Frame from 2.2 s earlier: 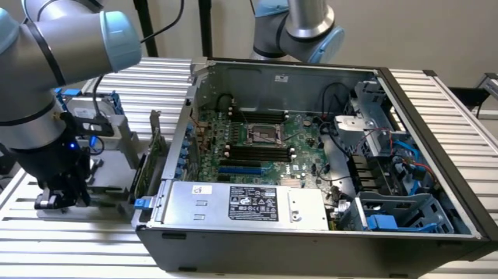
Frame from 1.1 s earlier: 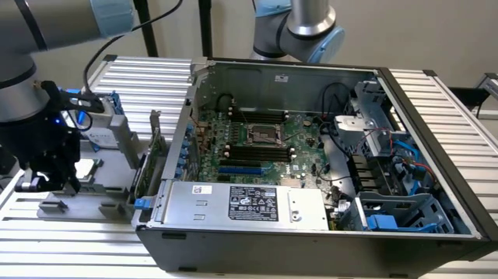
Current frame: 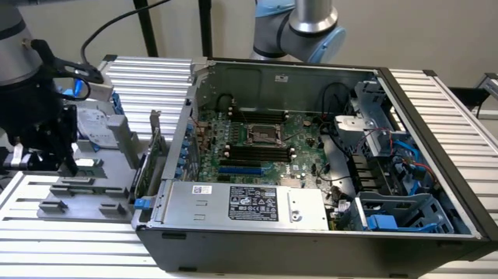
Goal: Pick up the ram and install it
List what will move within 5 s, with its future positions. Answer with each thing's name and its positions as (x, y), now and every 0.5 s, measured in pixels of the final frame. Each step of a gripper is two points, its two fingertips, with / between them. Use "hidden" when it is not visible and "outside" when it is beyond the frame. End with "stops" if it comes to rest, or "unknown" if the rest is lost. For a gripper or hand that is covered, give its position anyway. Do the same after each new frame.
green RAM stick: (63, 170) (66, 161) (71, 153) (79, 146) (89, 140) (105, 135) (121, 133) (138, 133) (154, 132) (171, 132) (188, 132)
gripper: (71, 173)/(69, 175) (74, 164)/(73, 165) (80, 154)/(78, 156) (88, 147)/(87, 149) (101, 142)/(100, 143) (116, 137)/(115, 139) (131, 134)/(131, 136) (148, 133)/(147, 135) (164, 133)/(164, 135) (180, 133)/(180, 135) (197, 133)/(196, 135)

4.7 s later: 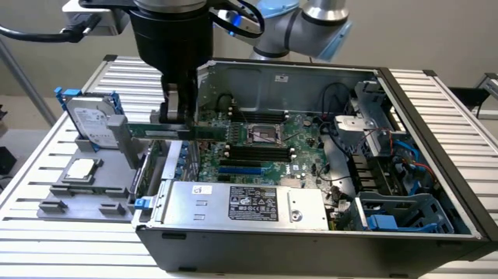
green RAM stick: (177, 132) (194, 132) (211, 131) (226, 128) (236, 123) (245, 118) (253, 114) (260, 110) (267, 105) (273, 100) (275, 96)
gripper: (187, 133)/(186, 135) (203, 133)/(203, 135) (219, 132)/(219, 134) (232, 129)/(232, 131) (243, 125)/(243, 127) (252, 120)/(252, 122) (260, 116)/(260, 117) (268, 112)/(268, 113) (275, 107)/(275, 109) (278, 101)/(278, 102) (281, 98)/(281, 99)

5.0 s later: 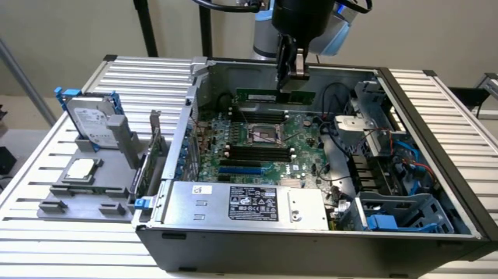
green RAM stick: (275, 96) (275, 96) (275, 96) (275, 97) (274, 99) (271, 103) (270, 108) (270, 114) (269, 119) (269, 123) (269, 126)
gripper: (281, 98)/(281, 99) (281, 98)/(281, 99) (281, 98)/(281, 99) (280, 98)/(281, 99) (279, 100)/(280, 102) (276, 104)/(277, 106) (275, 109)/(275, 111) (275, 116)/(275, 117) (275, 121)/(275, 123) (274, 125)/(274, 126) (274, 128)/(274, 130)

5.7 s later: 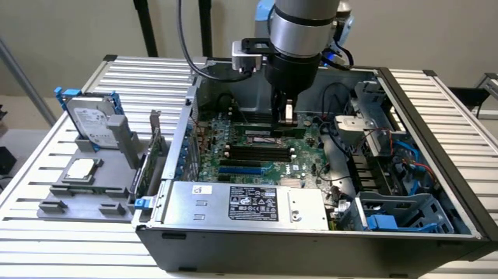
green RAM stick: (269, 131) (269, 134) (268, 137) (267, 139) (265, 140) (264, 142) (263, 145) (262, 147) stops
gripper: (275, 133)/(275, 134) (275, 135)/(275, 137) (274, 137)/(274, 139) (273, 139)/(273, 140) (271, 140)/(271, 141) (268, 142)/(268, 144) (267, 145)/(267, 147) (266, 148)/(267, 149) stops

